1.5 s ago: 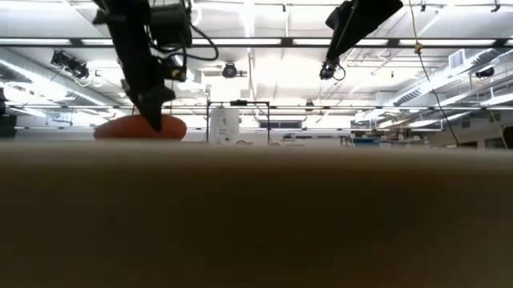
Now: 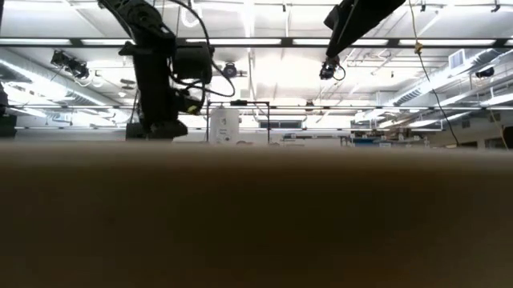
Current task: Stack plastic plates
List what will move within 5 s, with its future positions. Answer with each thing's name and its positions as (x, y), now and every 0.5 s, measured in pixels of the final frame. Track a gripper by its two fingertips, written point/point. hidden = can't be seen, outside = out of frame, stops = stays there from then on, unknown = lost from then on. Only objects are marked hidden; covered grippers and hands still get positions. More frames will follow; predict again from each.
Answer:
robot's left gripper: (165, 155)/(168, 159) (156, 133)/(161, 135) (150, 155)/(155, 156) (155, 160)/(160, 161) (164, 143)/(169, 144) (209, 117)/(215, 114) (235, 86)/(236, 80) (228, 95)/(226, 82) (182, 96)/(176, 69) (125, 142)/(110, 120) (161, 148)/(155, 132)
robot's right gripper: (341, 46)/(330, 55) (342, 47)/(331, 56) (338, 51)/(328, 61) (337, 50)/(327, 60) (337, 50)/(327, 60) (332, 53)/(323, 63) (337, 65)/(326, 75) (333, 61)/(322, 72) (340, 8)/(329, 28) outside outside

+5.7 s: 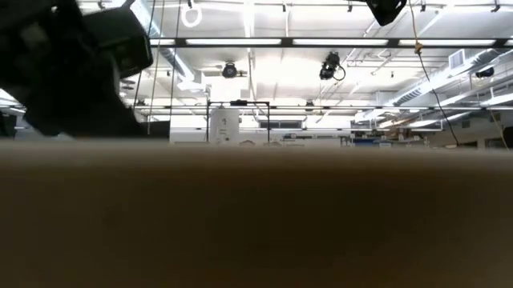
beige plate: (256, 216) (256, 208) (256, 199) (235, 177) (200, 146) (165, 114) (143, 113) (139, 137) (137, 141) (140, 148) (138, 154)
robot's left gripper: (168, 174)/(166, 162) (170, 186)/(170, 167) (194, 205)/(198, 198) (201, 143)/(202, 141) (169, 82)/(170, 81) (133, 92)/(134, 91) (103, 115)/(105, 115) (100, 137)/(101, 136) (94, 137)/(96, 137) (103, 146)/(105, 146) (99, 152)/(104, 151)
robot's right gripper: outside outside outside outside outside/(331, 11) (318, 8)/(315, 30) (321, 3)/(317, 27) (319, 6)/(316, 29) stops

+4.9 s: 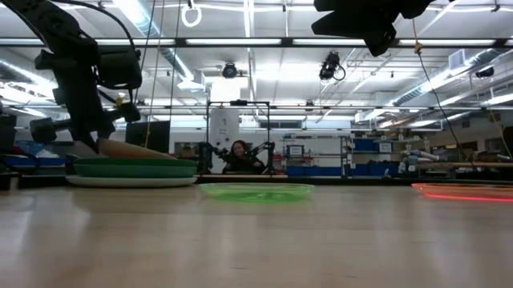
robot's left gripper: (100, 152)/(103, 151) (93, 155)/(110, 151) (120, 147)/(137, 141) (135, 141)/(151, 135) (126, 165)/(143, 161) (135, 157)/(150, 154) (139, 170)/(154, 168) (137, 164)/(152, 163) (145, 157)/(159, 155) (196, 75)/(199, 62) outside
robot's right gripper: (317, 8)/(314, 31) (317, 8)/(314, 31) (317, 9)/(314, 31) (318, 10)/(315, 32) (316, 12)/(314, 33) (316, 12)/(313, 33) (317, 15)/(315, 36) (318, 17)/(316, 38) (319, 19)/(317, 41) (295, 33)/(290, 50) outside/(307, 16)

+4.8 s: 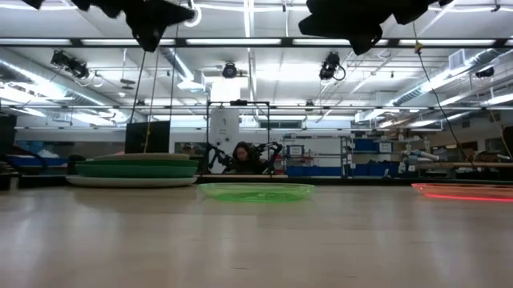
translucent green plate: (256, 192) (256, 192) (256, 192) (256, 192) (256, 192) (256, 192) (256, 192) (256, 191) (250, 178) (236, 146) (185, 102)
robot's left gripper: (194, 12)/outside outside (266, 86)/(263, 77) (274, 148)/(277, 152) (275, 172)/(279, 181) (273, 186)/(275, 201) (266, 192)/(264, 210) (265, 194)/(264, 209) (263, 194)/(263, 195) (251, 129)/(251, 129) (196, 86)/(196, 87)
robot's right gripper: (310, 9)/(302, 30) outside outside outside outside outside outside stops

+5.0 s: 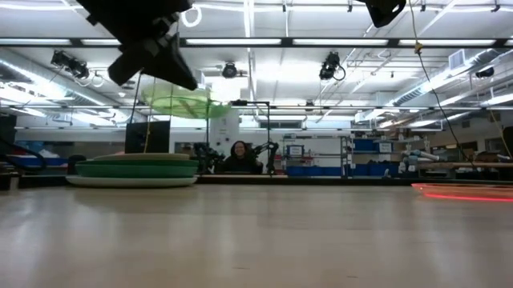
translucent green plate: (185, 102) (140, 117) (137, 129) (144, 141) (143, 155) hidden hidden hidden hidden hidden hidden
robot's left gripper: (196, 86)/(196, 87) (154, 114)/(154, 114) (167, 120)/(167, 120) (169, 140)/(169, 140) (164, 152)/(165, 152) (168, 148)/(172, 150) (184, 92)/(189, 91) outside outside outside outside
robot's right gripper: outside outside outside outside outside outside outside outside outside/(303, 11) outside/(308, 11) outside/(311, 11)

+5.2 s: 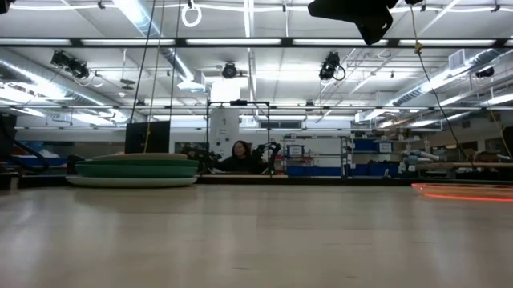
translucent orange plate: hidden hidden hidden hidden hidden (28, 53) (241, 136) (256, 178) (254, 189) stops
robot's left gripper: outside outside outside outside outside outside (206, 137)/(207, 136) (214, 172)/(216, 170) (206, 153)/(218, 141) (186, 95)/(200, 90) (173, 76)/(184, 72)
robot's right gripper: outside/(311, 12) outside/(312, 12) outside/(312, 13) outside/(312, 13) outside/(313, 15) outside/(346, 5) (412, 109)/(409, 114) (400, 150)/(402, 147) (381, 148)/(388, 146) (431, 168)/(437, 160) (445, 182)/(450, 167)

